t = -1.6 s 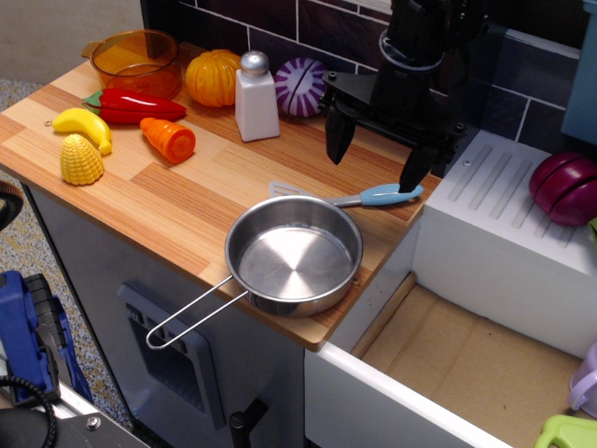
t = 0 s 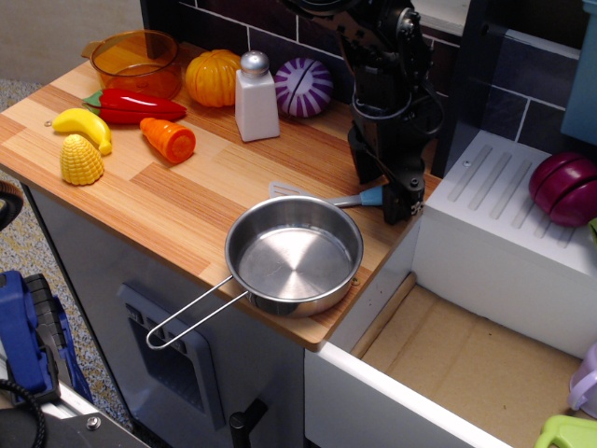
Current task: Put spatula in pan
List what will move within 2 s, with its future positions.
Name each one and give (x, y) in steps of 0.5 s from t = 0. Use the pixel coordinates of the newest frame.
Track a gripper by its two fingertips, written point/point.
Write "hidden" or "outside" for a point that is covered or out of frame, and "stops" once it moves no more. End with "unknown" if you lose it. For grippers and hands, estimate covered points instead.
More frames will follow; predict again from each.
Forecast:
grey spatula with blue handle: (343, 198) (332, 187) (298, 152) (312, 199) (302, 240)
black robot gripper: (365, 182)/(391, 222) (377, 178)/(385, 193) (349, 151)/(353, 166) (366, 184)/(379, 200) (347, 201)/(368, 228)

